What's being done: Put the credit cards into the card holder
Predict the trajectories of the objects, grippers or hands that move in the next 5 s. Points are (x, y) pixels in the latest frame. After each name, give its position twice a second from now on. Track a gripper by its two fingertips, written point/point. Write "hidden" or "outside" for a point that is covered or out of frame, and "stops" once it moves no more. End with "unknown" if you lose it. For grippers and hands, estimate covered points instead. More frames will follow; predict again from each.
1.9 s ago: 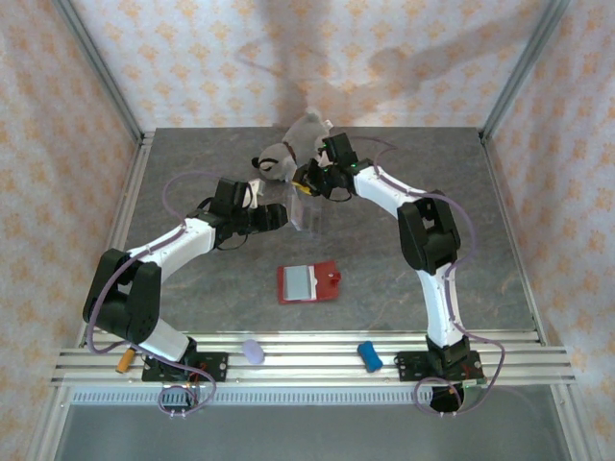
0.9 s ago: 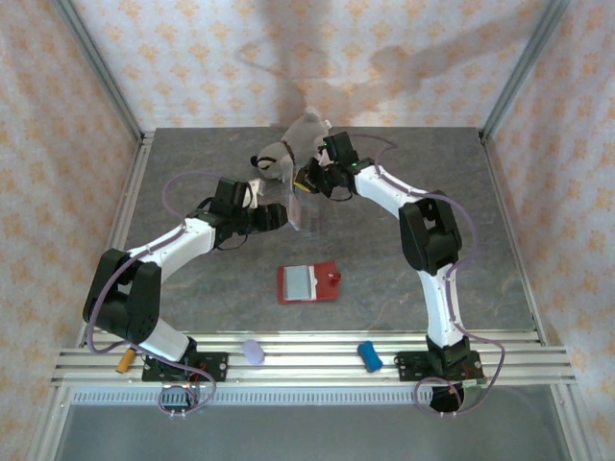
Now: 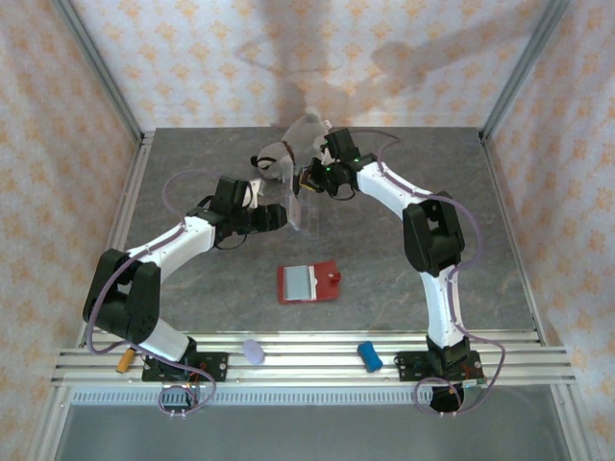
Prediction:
teal credit card: (298, 182) (300, 180) (305, 174) (316, 229) (320, 263) (317, 274) (315, 278) (312, 278) (308, 279) (303, 280) (301, 281)
robot's left gripper: (267, 221)/(285, 217) (265, 222)/(284, 218) (260, 216)/(280, 212) (258, 245)/(278, 241) (274, 280)/(290, 275) (278, 279)/(292, 275) (280, 280)/(291, 276) (280, 280)/(291, 277) (280, 280)/(291, 277) (280, 281)/(291, 277) (272, 280)/(284, 277)
robot's right gripper: (302, 184)/(302, 184) (304, 184)/(304, 184) (310, 181)/(310, 181) (326, 221)/(326, 221) (330, 276)/(330, 276) (328, 280)/(328, 280) (327, 281)/(327, 281) (324, 279)/(324, 279) (317, 285)/(317, 285) (308, 285)/(310, 286) (316, 284)/(324, 286)

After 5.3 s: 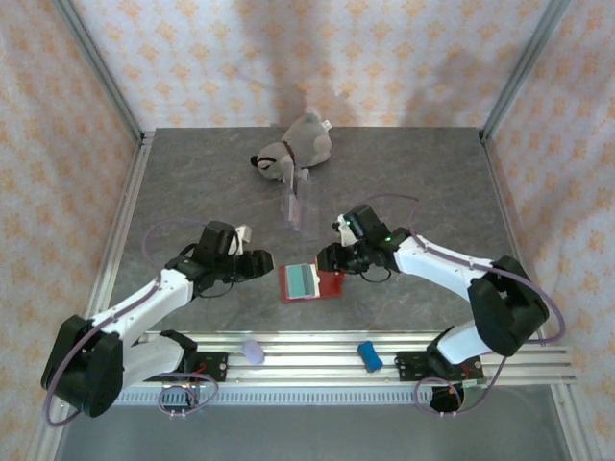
robot's left gripper: (259, 268)/(273, 264) (253, 269)/(267, 264) (253, 273)/(267, 268) (255, 272)/(269, 267) (261, 272)/(273, 267) (277, 273)/(289, 268) (286, 273)/(297, 268) (296, 270)/(303, 266) (310, 267)/(317, 264) (314, 271)/(322, 268) (307, 274)/(316, 271)
robot's right gripper: (319, 266)/(330, 267) (295, 286)/(318, 279) (292, 292)/(312, 286) (294, 291)/(311, 286) (296, 289)/(314, 286) (296, 283)/(311, 285) (296, 281)/(310, 284) (297, 281)/(311, 284) (319, 274)/(336, 280) (323, 281)/(336, 283) (319, 288)/(330, 289)

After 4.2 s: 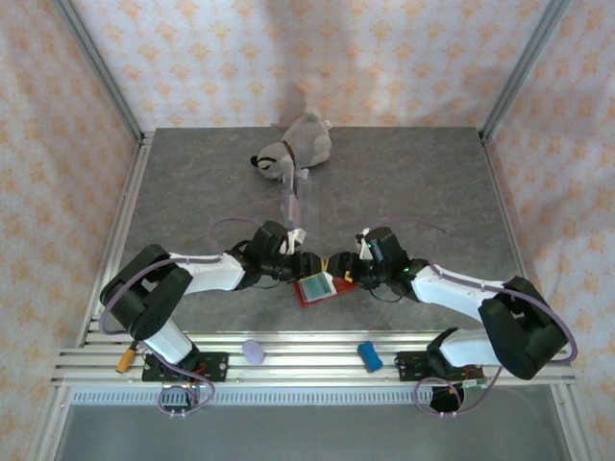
robot's left gripper: (317, 271)/(324, 268) (311, 273)/(319, 270) (305, 277)/(315, 273) (298, 272)/(312, 268) (295, 276)/(309, 271) (295, 274)/(309, 269) (306, 270)/(315, 266) (312, 268)/(321, 264) (323, 258)/(334, 254) (278, 234)/(301, 231) (259, 187)/(296, 192)
robot's right gripper: (327, 268)/(344, 275) (319, 284)/(330, 285) (318, 287)/(329, 288) (315, 286)/(325, 287) (314, 286)/(323, 287) (313, 285)/(321, 286) (313, 284)/(325, 286) (325, 278)/(339, 279) (352, 258)/(369, 260) (339, 226)/(362, 227) (364, 231)/(399, 236)

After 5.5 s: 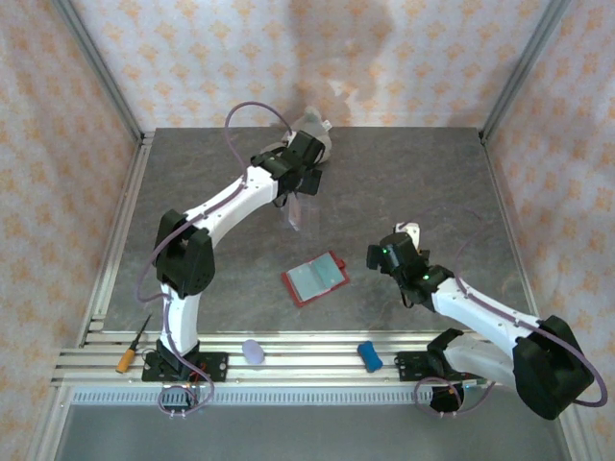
robot's left gripper: (272, 170)/(306, 178) (270, 178)/(301, 187) (269, 170)/(297, 178) (271, 168)/(291, 175) (279, 170)/(284, 172) (280, 173)/(285, 174) (280, 176)/(291, 179) (277, 175)/(289, 179) (280, 174)/(285, 176) (285, 173)/(286, 173) (289, 176)/(290, 176)

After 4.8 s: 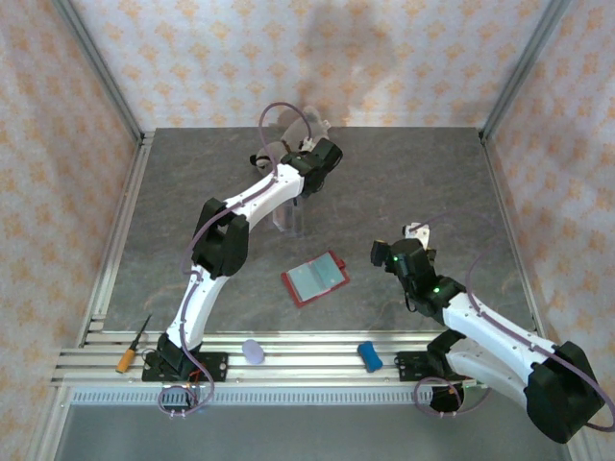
black credit card: (297, 191) (302, 189) (307, 186) (316, 195) (323, 201) (323, 201) (320, 206) (314, 218) (319, 267) (318, 273) (320, 273)
robot's left gripper: (287, 173)/(287, 173) (299, 174)/(299, 175) (302, 172)/(303, 173) (308, 191)/(308, 191) (317, 199)/(317, 199) (315, 195)/(316, 195) (313, 195)/(314, 195) (285, 200)/(298, 196) (262, 257)/(278, 253) (275, 281)/(282, 278) (285, 284)/(290, 281)
robot's right gripper: (382, 243)/(416, 248) (373, 237)/(408, 240) (347, 228)/(378, 229) (339, 215)/(362, 215) (333, 205)/(338, 206) (331, 202)/(333, 205) (329, 202)/(329, 202) (323, 213)/(323, 213) (324, 264)/(324, 264) (321, 274)/(321, 274) (326, 266)/(326, 266)

